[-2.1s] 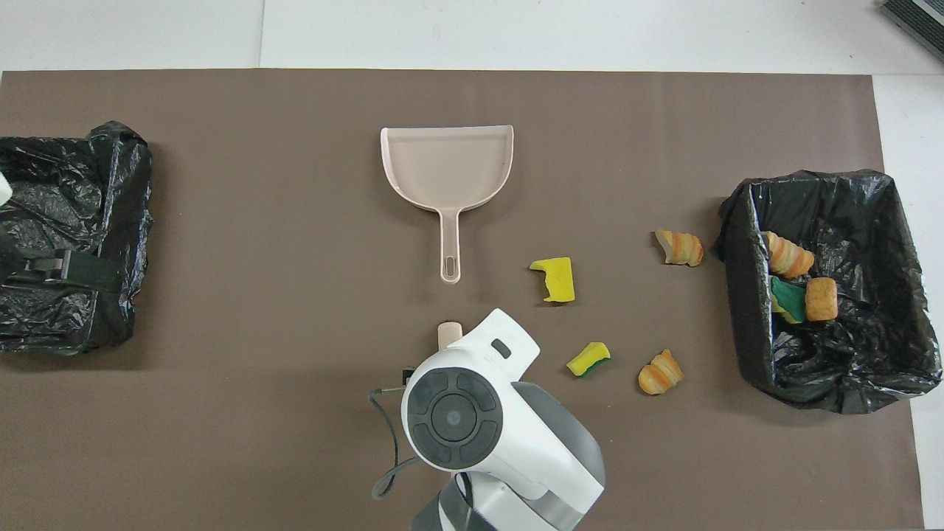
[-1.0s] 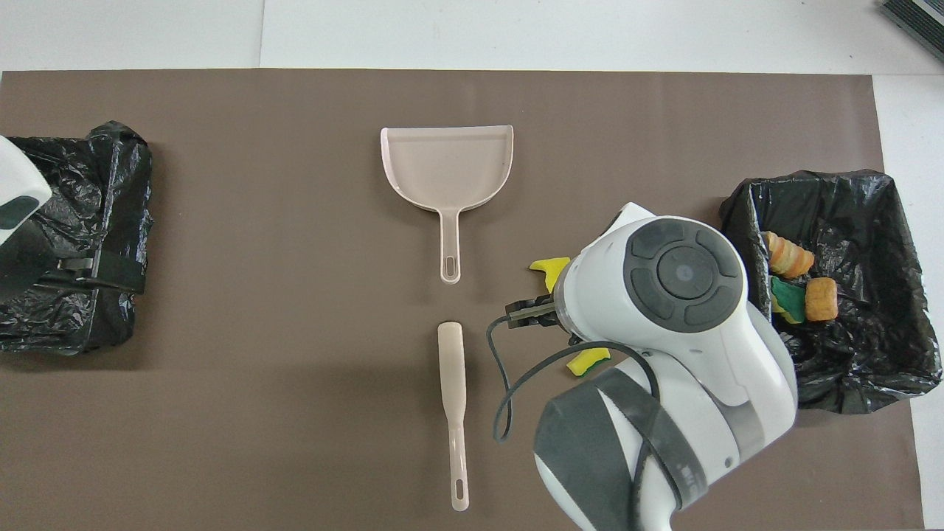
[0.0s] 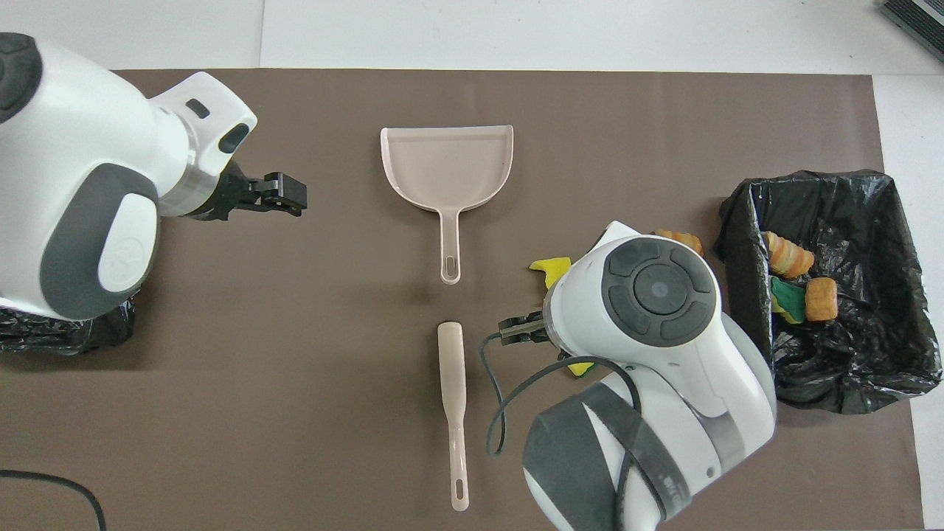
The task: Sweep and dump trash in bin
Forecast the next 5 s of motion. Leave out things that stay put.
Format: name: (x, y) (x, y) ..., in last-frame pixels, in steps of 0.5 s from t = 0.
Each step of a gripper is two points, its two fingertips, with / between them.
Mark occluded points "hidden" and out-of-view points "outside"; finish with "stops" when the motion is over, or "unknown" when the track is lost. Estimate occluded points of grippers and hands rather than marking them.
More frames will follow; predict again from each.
pale pink dustpan: (447, 183) (447, 183) (447, 183) (447, 183) (448, 182) (431, 172) (378, 167) (311, 208) (292, 242) (295, 257) (298, 265)
robot's left gripper: (291, 206)/(223, 210) (423, 220)/(363, 219) (471, 240)/(417, 238) (482, 243)/(428, 241) (466, 256)/(433, 254) (438, 249)/(420, 247) (328, 236)/(310, 228) (206, 275)/(196, 259) (175, 283)/(171, 265) (184, 292)/(181, 272) (186, 301)/(183, 282)
robot's right gripper: (588, 318)/(523, 330) (589, 318)/(524, 330) (589, 318)/(524, 330) (589, 318)/(524, 330) (589, 318)/(524, 330) (589, 318)/(524, 330) (585, 320)/(521, 332) (530, 356)/(468, 365) (478, 422)/(419, 429) (469, 442)/(414, 448) (466, 443)/(428, 444)

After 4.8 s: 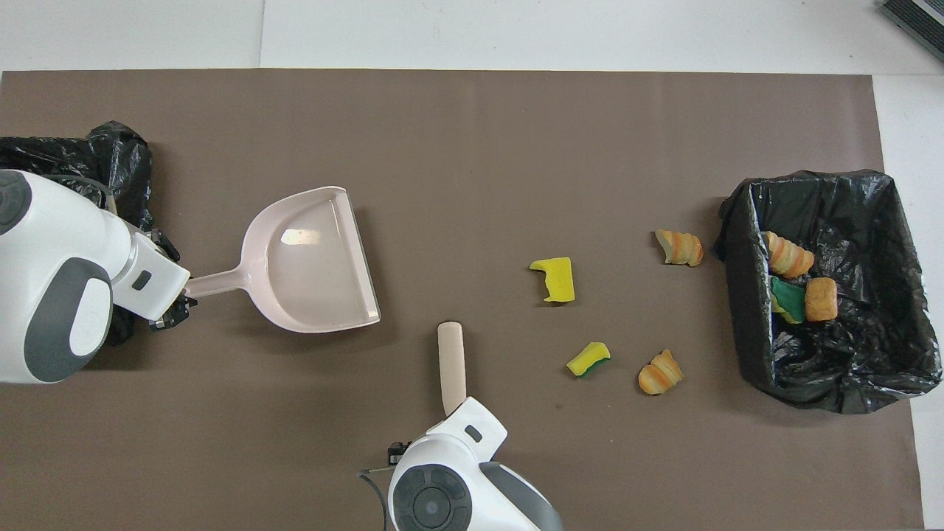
pale pink dustpan: (298, 264) (299, 267) (304, 268) (328, 279) (351, 290) (379, 291) (398, 294) (406, 297) (407, 298) (406, 303) (404, 310)
beige hand brush: (454, 413) (448, 414) (465, 403) (537, 400) (603, 401) (630, 408) (615, 385) (625, 336) (681, 295) (668, 295) (614, 314)
large yellow sponge piece: (556, 279) (556, 279) (556, 279) (556, 279) (556, 279) (556, 279) (556, 279) (556, 279) (556, 279) (556, 279) (533, 285)
small yellow-green sponge piece: (588, 358) (588, 358) (588, 358) (588, 358) (588, 358) (588, 358) (577, 351) (566, 344) (565, 342) (565, 342) (560, 349)
striped croissant piece: (659, 372) (659, 372) (659, 372) (659, 372) (659, 372) hidden (586, 314) (583, 310) (581, 307) (581, 307) (561, 316)
striped croissant piece: (680, 246) (680, 246) (680, 246) (680, 246) (680, 246) (680, 246) (680, 246) (680, 246) (679, 246) (647, 260) (582, 283)
robot's left gripper: (186, 299)/(183, 280) (186, 301)/(183, 282) (193, 302)/(190, 283) (217, 299)/(215, 279) (235, 307)/(234, 288) (278, 313)/(276, 293) (300, 325)/(297, 306) (310, 329)/(307, 310) (310, 329)/(306, 310) (309, 331)/(305, 312) (304, 342)/(301, 323)
robot's right gripper: (469, 443)/(420, 445) (461, 443)/(435, 444) (468, 434)/(453, 434) (535, 428)/(519, 423) (607, 428)/(592, 421) (652, 451)/(637, 444) (610, 421)/(595, 416) (609, 376)/(592, 373) (726, 311)/(708, 313) (700, 309)/(685, 314) (616, 340)/(603, 346)

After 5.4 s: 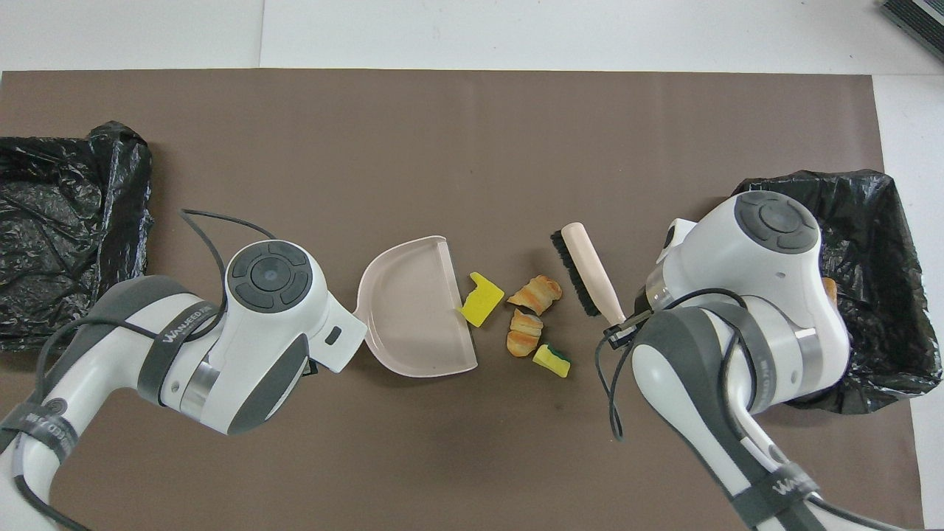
pale pink dustpan: (404, 310) (404, 310) (404, 310) (404, 310) (404, 310) (405, 310) (406, 297) (355, 253) (246, 225) (121, 231) (24, 252)
beige hand brush: (612, 308) (635, 348) (598, 355) (550, 357) (488, 354) (470, 345) (532, 333) (539, 346) (494, 396) (456, 435) (447, 440)
large yellow sponge piece: (481, 299) (481, 299) (481, 299) (466, 299) (425, 297) (396, 296) (395, 285) (342, 243) (233, 216) (104, 221) (12, 237)
small yellow-green sponge piece: (552, 360) (552, 360) (549, 360) (547, 360) hidden hidden (447, 323) (403, 273) (298, 248) (164, 266) (47, 297)
striped croissant piece: (524, 332) (524, 332) (524, 332) (502, 333) (441, 336) (400, 339) (405, 326) (361, 282) (258, 259) (122, 269) hidden
striped croissant piece: (535, 294) (535, 294) (535, 294) (517, 294) (464, 296) (430, 296) (433, 279) (382, 229) (276, 200) (152, 215) (49, 247)
robot's left gripper: (304, 342)/(301, 323) (304, 342)/(301, 323) (304, 342)/(301, 323) (305, 343)/(301, 324) (305, 343)/(302, 324) (306, 344)/(303, 325) (318, 345)/(313, 327) (273, 310)/(264, 292) (149, 292)/(137, 274) outside outside
robot's right gripper: (632, 335)/(618, 341) (654, 375)/(640, 379) (601, 397)/(586, 397) (559, 388)/(544, 387) (478, 388)/(463, 386) (467, 382)/(451, 381) (559, 361)/(541, 363) (562, 365)/(544, 368) (496, 433)/(479, 435) (465, 471)/(449, 474) (458, 473)/(442, 474)

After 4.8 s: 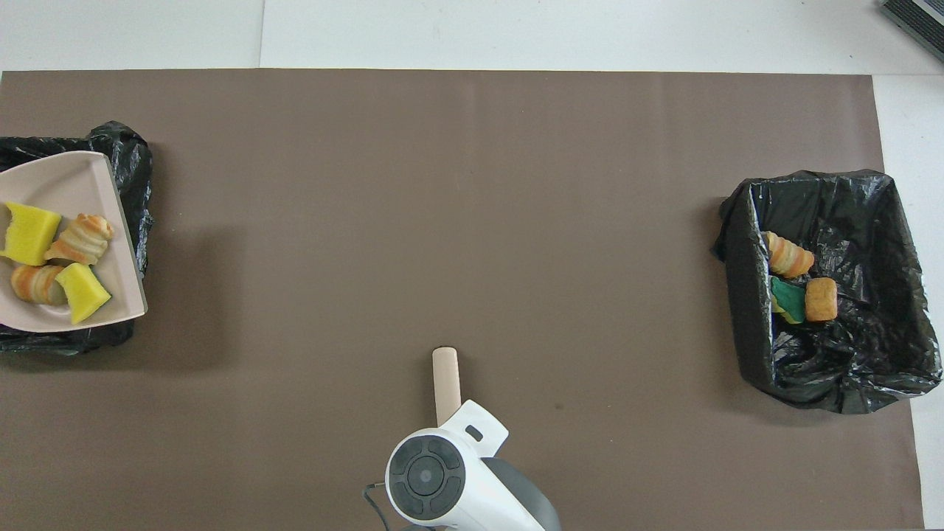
pale pink dustpan: (53, 246) (4, 256) (5, 250) (7, 223) hidden (6, 166) (28, 113) (69, 95) (154, 118) (253, 155) (336, 170)
large yellow sponge piece: (29, 233) (0, 240) hidden (8, 209) (24, 204) (24, 204) (24, 204) (24, 204) (24, 204) hidden (24, 204)
small yellow-green sponge piece: (83, 292) (22, 301) hidden (45, 289) (44, 285) (44, 285) (44, 285) (44, 285) (44, 285) hidden hidden
striped croissant piece: (38, 283) hidden hidden (27, 262) (37, 258) (37, 258) (37, 258) (37, 258) (37, 258) hidden hidden
striped croissant piece: (80, 239) (22, 254) (19, 257) (68, 245) (75, 239) (75, 239) (75, 239) (75, 239) (75, 239) hidden (75, 239)
robot's left gripper: outside outside outside outside outside outside outside outside (81, 229)/(58, 216) (228, 259)/(204, 254) (344, 266)/(324, 265)
robot's right gripper: (464, 471)/(448, 473) (459, 472)/(436, 474) (502, 431)/(438, 437) (587, 357)/(518, 372) (704, 282)/(636, 301) (787, 250)/(717, 261) (877, 240)/(802, 242) (902, 257)/(823, 258) stops

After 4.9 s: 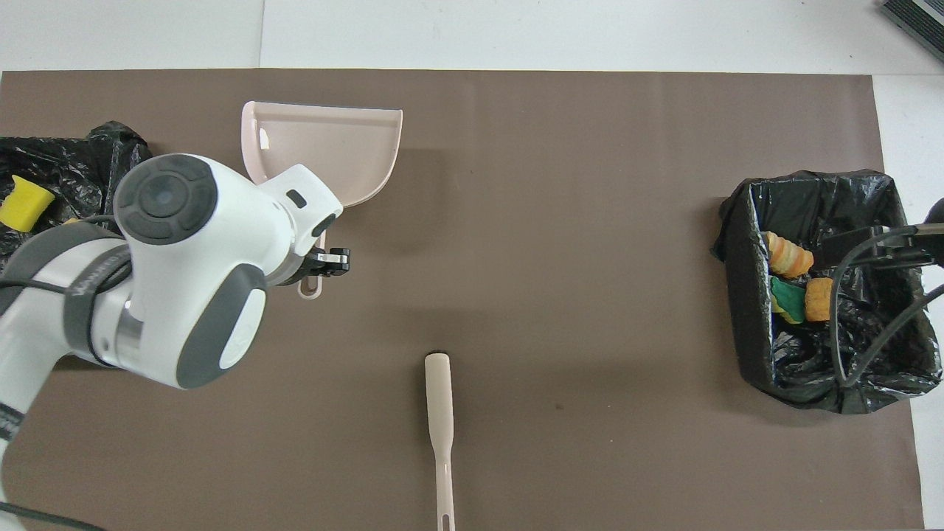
pale pink dustpan: (322, 168) (419, 183) (456, 198) (457, 205) stops
robot's left gripper: (327, 266)/(306, 265) (407, 280)/(388, 276) (442, 294)/(424, 290) (449, 297)/(423, 292) (447, 282)/(391, 274) (338, 240)/(272, 241) (207, 246)/(133, 246) (97, 246)/(12, 248) (91, 271)/(5, 273) (90, 268)/(3, 270) (88, 264)/outside

